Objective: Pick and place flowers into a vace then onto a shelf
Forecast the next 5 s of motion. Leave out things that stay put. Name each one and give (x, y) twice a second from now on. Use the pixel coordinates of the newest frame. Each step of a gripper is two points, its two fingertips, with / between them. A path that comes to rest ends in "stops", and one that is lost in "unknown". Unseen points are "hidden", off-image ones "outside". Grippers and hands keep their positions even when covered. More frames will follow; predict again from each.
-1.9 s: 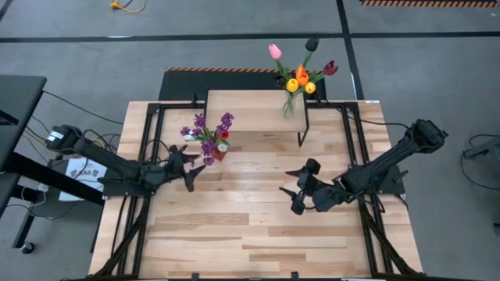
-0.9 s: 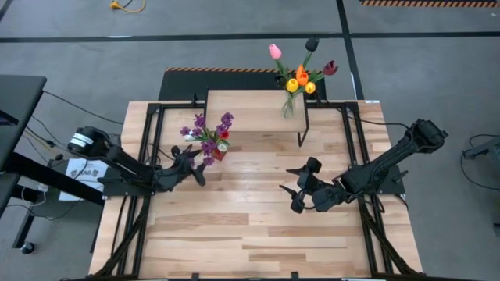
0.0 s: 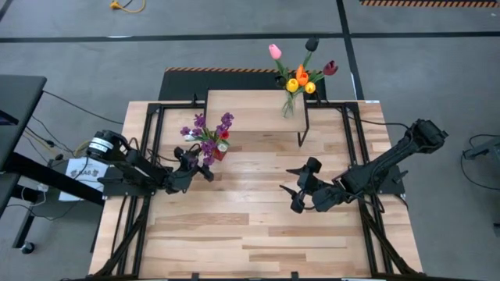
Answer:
robot's left gripper: (205, 147)/(213, 153) (207, 146)/(215, 153) (208, 145)/(216, 152) (210, 147)/(218, 154) (208, 156)/(215, 164) (206, 169)/(212, 179) (201, 177)/(205, 187) (202, 180)/(205, 191) stops
robot's right gripper: (280, 185)/(286, 171) (280, 185)/(286, 171) (280, 185)/(286, 171) (280, 190)/(285, 176) (270, 187)/(276, 176) (256, 167)/(256, 167) (238, 153)/(238, 153) (231, 144)/(231, 144) (229, 143)/(229, 143) (232, 145)/(232, 145) (231, 165)/(231, 165)

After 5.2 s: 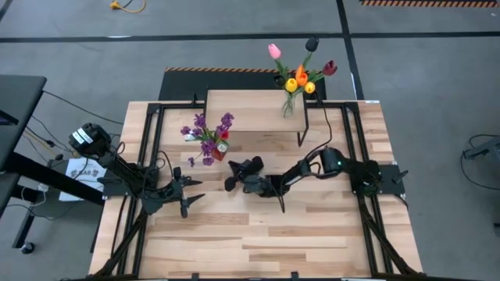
red glass flower vase: (217, 152) (217, 152) (217, 152) (217, 152) (214, 154) (210, 158) (208, 159) (208, 159) (207, 160) (204, 163) (201, 166)
robot's right gripper: (231, 162)/(231, 162) (232, 152)/(232, 152) (232, 145)/(232, 145) (229, 142)/(229, 142) (223, 149)/(223, 149) (218, 158)/(218, 158) (211, 163)/(211, 163) (213, 168)/(213, 168) (219, 152)/(219, 152) (214, 157)/(214, 157) (208, 165)/(208, 165)

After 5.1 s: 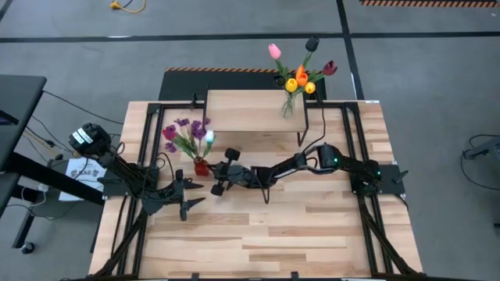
robot's left gripper: (204, 187)/(206, 198) (201, 188)/(204, 200) (192, 186)/(196, 196) (189, 174)/(195, 183) (189, 174)/(195, 183) (188, 168)/(196, 177) (188, 166)/(196, 174) (188, 166)/(197, 174) (189, 165)/(197, 173) (187, 166)/(195, 175) (188, 162)/(196, 170)
robot's right gripper: (208, 165)/(208, 165) (212, 172)/(212, 172) (215, 175)/(215, 175) (217, 177)/(217, 177) stops

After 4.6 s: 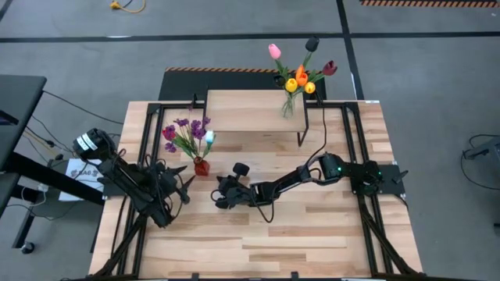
red glass flower vase: (201, 166) (201, 166) (201, 166) (201, 166) (202, 166) (201, 165) (201, 165) (201, 165) (203, 167) (201, 161) (208, 158)
robot's left gripper: (187, 166)/(195, 175) (189, 162)/(197, 170) (191, 159)/(200, 166) (196, 158)/(205, 165) (195, 154)/(205, 160) (195, 153)/(205, 159) (197, 154)/(203, 158) (197, 154)/(203, 158) (201, 156)/(208, 160) (196, 149)/(203, 154) (202, 145)/(208, 152)
robot's right gripper: (218, 178)/(218, 178) (218, 178)/(218, 178) (218, 178)/(218, 178) (218, 178)/(218, 178) (218, 178)/(218, 178) (218, 178)/(218, 178) (218, 179)/(218, 179) (218, 178)/(218, 178) (218, 178)/(218, 178) (228, 180)/(228, 180) (239, 192)/(239, 192)

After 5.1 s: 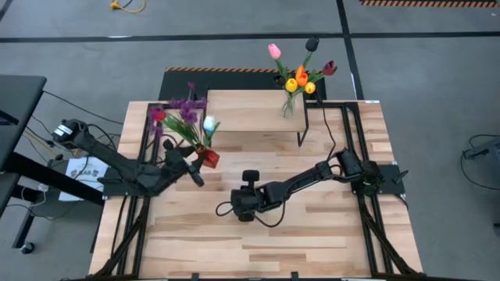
red glass flower vase: (209, 158) (213, 144) (217, 123) (223, 108) stops
robot's left gripper: (202, 144)/(208, 150) (205, 130)/(211, 136) (211, 106)/(217, 113) (218, 93)/(224, 98) (219, 87)/(225, 91) (218, 87)/(225, 91) (219, 88)/(225, 93) (219, 89)/(226, 95) (219, 92)/(227, 97) stops

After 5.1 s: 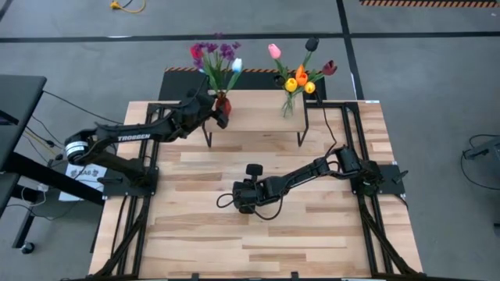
robot's left gripper: (219, 94)/(226, 99) (215, 96)/(222, 102) (213, 106)/(220, 113) (197, 121)/(202, 129) (193, 154)/(192, 163) (193, 162)/(191, 170) (194, 163)/(193, 172) (195, 164)/(194, 173) (195, 168)/(194, 178) stops
robot's right gripper: (242, 184)/(242, 184) (241, 184)/(241, 184) (241, 185)/(241, 185) (241, 179)/(241, 179) (239, 178)/(239, 178) (259, 221)/(259, 221) (300, 203)/(300, 203) (312, 181)/(312, 181) (310, 166)/(310, 166) stops

